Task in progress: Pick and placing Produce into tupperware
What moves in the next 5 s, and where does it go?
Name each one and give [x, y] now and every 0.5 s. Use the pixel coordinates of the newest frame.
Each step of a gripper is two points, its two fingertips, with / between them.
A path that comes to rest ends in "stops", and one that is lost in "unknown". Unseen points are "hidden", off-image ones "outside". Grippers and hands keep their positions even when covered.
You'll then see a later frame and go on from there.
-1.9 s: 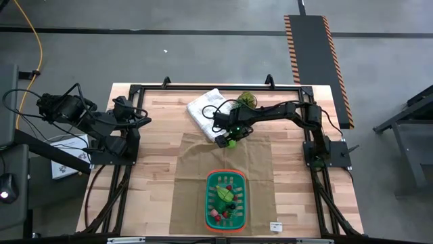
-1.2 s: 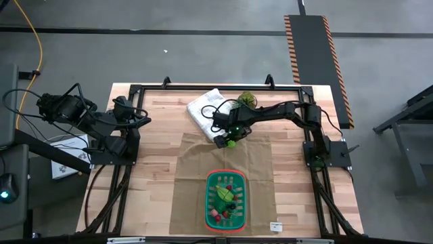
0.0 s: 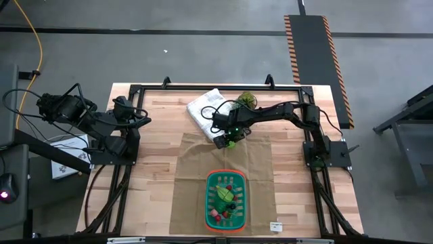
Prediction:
round green toy produce: [231, 143] [227, 140] hidden [193, 106] [197, 93] [227, 77] [259, 77] [279, 88] [277, 104] [270, 116] [267, 125]
robot's left gripper: [151, 120]/[151, 120] [151, 120]/[151, 120] [151, 120]/[151, 120] [151, 120]/[151, 120] [150, 121]/[150, 121] [152, 123]/[152, 123] [139, 108]/[139, 108] [134, 104]/[134, 104] [134, 97]/[134, 98] [141, 102]/[141, 102] [142, 103]/[142, 103]
robot's right gripper: [226, 146]/[233, 142] [222, 144]/[229, 141] [204, 133]/[211, 129] [193, 115]/[199, 111] [191, 101]/[195, 96] [214, 87]/[216, 80] [265, 78]/[265, 69] [272, 97]/[273, 88] [276, 108]/[274, 101] [263, 128]/[259, 122] [261, 141]/[258, 135]

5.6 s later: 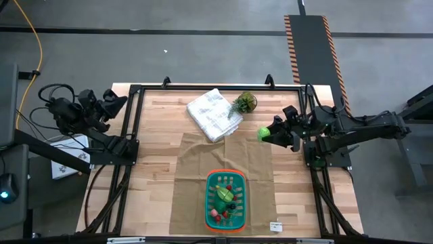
round green toy produce: [264, 134] [263, 132] [260, 133] [258, 133] [258, 132] [258, 131] [256, 132] [246, 140] [238, 140] [233, 145] [228, 153]
robot's left gripper: [129, 98]/[129, 98] [122, 92]/[122, 92] [137, 104]/[137, 104] [141, 117]/[141, 117] [130, 119]/[130, 119] [117, 126]/[117, 126] [122, 126]/[122, 126] [132, 125]/[132, 125] [142, 117]/[142, 117] [157, 116]/[157, 116] [163, 115]/[163, 115]
robot's right gripper: [261, 139]/[258, 133] [261, 136]/[258, 131] [256, 137]/[254, 132] [255, 137]/[253, 132] [256, 136]/[253, 132] [255, 135]/[253, 131] [255, 135]/[252, 132] [242, 144]/[240, 141] [235, 147]/[234, 142] [233, 150]/[232, 144] [225, 158]/[227, 151]

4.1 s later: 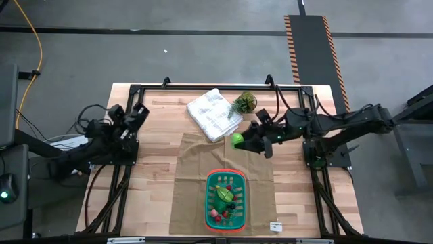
round green toy produce: [237, 140] [232, 147] [227, 155] [226, 169] [225, 183] [224, 191] hidden hidden hidden hidden [233, 216]
robot's left gripper: [146, 115]/[146, 115] [159, 116]/[159, 116] [164, 115]/[164, 115] [165, 119]/[165, 119] [167, 122]/[167, 122] [167, 123]/[167, 123] [168, 125]/[168, 125] [168, 128]/[168, 128] stops
robot's right gripper: [235, 145]/[233, 140] [231, 153]/[231, 147] [224, 159]/[226, 152] [223, 175]/[227, 167] [227, 190]/[231, 182] [227, 197]/[230, 188] [226, 201]/[229, 191] [225, 206]/[226, 196] [224, 208]/[225, 197] [221, 211]/[223, 198] [194, 205]/[195, 193]

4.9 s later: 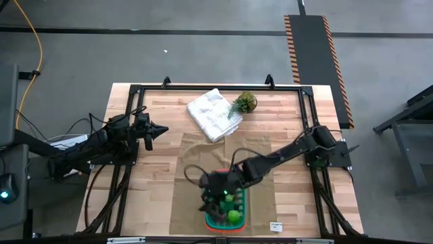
robot's left gripper: [168, 129]/[168, 129] [169, 141]/[169, 141] [168, 150]/[168, 150] stops
robot's right gripper: [201, 210]/[203, 198] [179, 171]/[177, 154] [216, 145]/[216, 128] [236, 145]/[233, 133] [241, 137]/[237, 127] [271, 143]/[266, 134] [272, 153]/[267, 142] [267, 152]/[265, 140] [267, 150]/[266, 138] [265, 153]/[264, 142] [270, 154]/[269, 143]

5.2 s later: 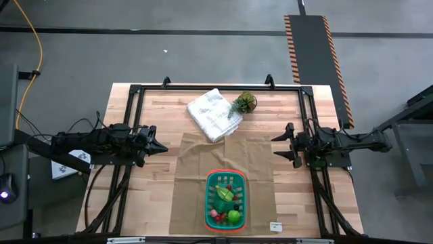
robot's left gripper: [168, 151]/[168, 151] [168, 151]/[168, 151] [168, 151]/[168, 151] [168, 150]/[168, 151] [164, 132]/[163, 132] [162, 133]/[162, 133] [171, 141]/[171, 141] [170, 145]/[170, 145] stops

